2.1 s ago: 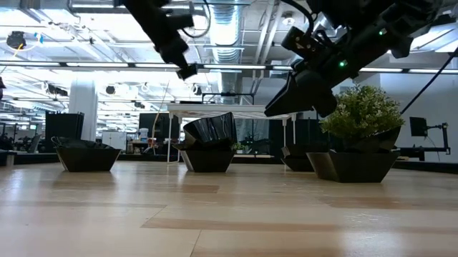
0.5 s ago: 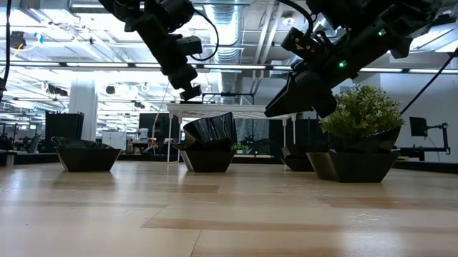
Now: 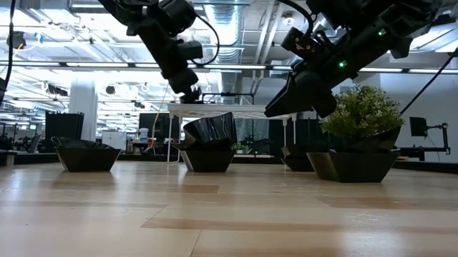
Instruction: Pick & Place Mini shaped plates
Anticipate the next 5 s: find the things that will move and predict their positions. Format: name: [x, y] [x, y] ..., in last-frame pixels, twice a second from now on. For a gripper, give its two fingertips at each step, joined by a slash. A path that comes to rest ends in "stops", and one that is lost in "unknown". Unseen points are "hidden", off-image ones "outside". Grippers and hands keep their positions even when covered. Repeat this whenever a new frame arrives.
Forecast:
robot's left gripper: [189, 101]/[189, 101] [189, 98]/[189, 99] [191, 95]/[192, 96] [193, 94]/[193, 95] [195, 88]/[195, 90] [187, 83]/[188, 84] [189, 82]/[191, 83] [195, 80]/[196, 81] [195, 82]/[196, 83] [190, 82]/[191, 83] [187, 81]/[188, 82]

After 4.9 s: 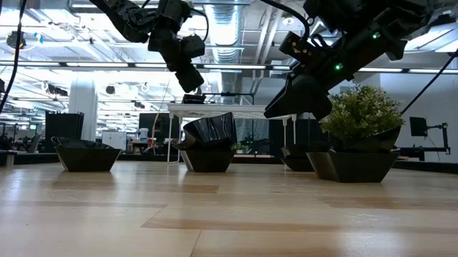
robot's left gripper: [187, 81]/[188, 83] [200, 78]/[200, 79] [194, 85]/[195, 86] [190, 86]/[191, 87] [189, 85]/[189, 86] [195, 83]/[196, 84] [197, 84]/[198, 85] [198, 96]/[199, 97] [197, 84]/[198, 85] [193, 65]/[194, 66] [168, 44]/[168, 44]
robot's right gripper: [265, 116]/[266, 111] [265, 116]/[266, 111] [264, 115]/[265, 111] [264, 115]/[265, 111] [264, 115]/[265, 111] [264, 115]/[265, 111] [265, 116]/[266, 112] [265, 117]/[266, 113] [265, 117]/[266, 113] [267, 120]/[268, 115] [286, 95]/[286, 91]

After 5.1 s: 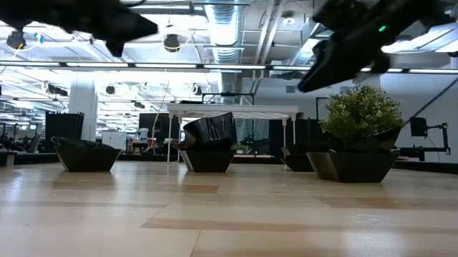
shallow black oval plate: [195, 148] [195, 148] [195, 148] [195, 148] [195, 148] [195, 148] [195, 148] [195, 148] [196, 147] [201, 139] [202, 120]
black hexagonal bowl: [208, 161] [208, 161] [208, 161] [208, 161] [208, 161] [208, 161] [208, 161] [208, 161] [210, 161] [218, 161] [218, 161]
black ribbed container: [212, 133] [212, 133] [212, 133] [212, 133] [212, 133] [212, 133] [212, 133] [212, 133] [215, 133] [226, 134] [225, 136]
robot's left gripper: [158, 37]/[158, 35] [136, 40]/[134, 38] stops
robot's right gripper: [302, 91]/[298, 89] [298, 65]/[291, 69] [248, 78]/[239, 81] [212, 90]/[209, 91] [219, 103]/[219, 106] [215, 112]/[215, 116] [216, 130]/[217, 133] [219, 134]/[219, 137] [219, 135]/[219, 137] [219, 136]/[219, 136] [216, 115]/[216, 115]

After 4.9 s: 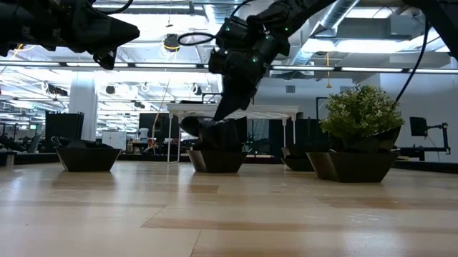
shallow black oval plate: [200, 127] [214, 93] [241, 83] [264, 94] [273, 103] stops
robot's left gripper: [139, 40]/[138, 38] [139, 40]/[138, 38] [139, 40]/[138, 38] [139, 40]/[138, 38] [139, 40]/[138, 38] [139, 40]/[138, 38] [139, 40]/[138, 38] [140, 40]/[138, 38] [148, 42]/[147, 41] [149, 34]/[149, 34] [148, 37]/[149, 36]
robot's right gripper: [216, 119]/[216, 119] [220, 88]/[220, 88] [257, 81]/[257, 81] [280, 90]/[280, 90] [283, 102]/[283, 102] [282, 102]/[282, 102] [283, 102]/[285, 104] [281, 52]/[282, 54] [296, 34]/[296, 35] [311, 57]/[310, 59] [319, 72]/[318, 73]

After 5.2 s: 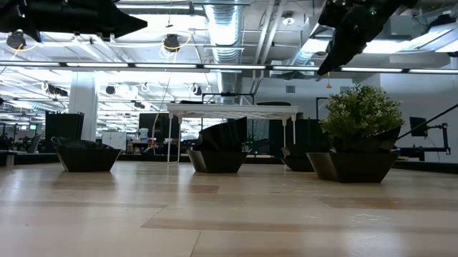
glossy black teardrop plate: [374, 142] [374, 142] [374, 142] [374, 142] [374, 142] [374, 142] [374, 143] [372, 144] [355, 131] [319, 101] [283, 71]
robot's left gripper: [146, 32]/[146, 31] [152, 40]/[152, 40] [159, 35]/[159, 35] [159, 31]/[159, 31] [160, 27]/[159, 27] stops
robot's right gripper: [319, 72]/[318, 73] [322, 67]/[323, 71] [354, 106]/[355, 109] [375, 109]/[378, 113] [383, 104]/[392, 114] [382, 122]/[391, 129] [388, 138]/[395, 141] [389, 138]/[394, 141] [379, 124]/[379, 124] [358, 93]/[358, 94] [294, 58]/[294, 58]

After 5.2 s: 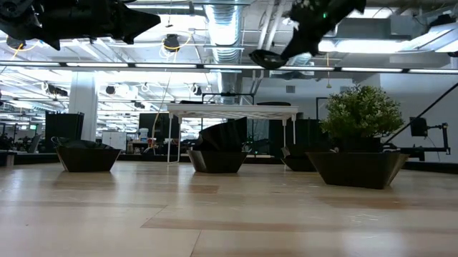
glossy black teardrop plate: [268, 59] [279, 94] [277, 94] [276, 99] [276, 104] stops
robot's left gripper: [160, 27]/[159, 27] [160, 29]/[159, 28] [159, 32]/[159, 31] [159, 29]/[159, 29] [160, 36]/[160, 36] [153, 56]/[153, 56] [115, 88]/[116, 87] [86, 115]/[86, 115] [91, 128]/[91, 128] [73, 142]/[73, 142] [71, 142]/[71, 142]
robot's right gripper: [280, 58]/[280, 58] [290, 92]/[290, 92] [288, 93]/[288, 93] [286, 91]/[286, 92] [277, 74]/[278, 76] [267, 66]/[266, 68] [266, 84]/[265, 86] [262, 89]/[260, 90] [266, 95]/[264, 96] stops

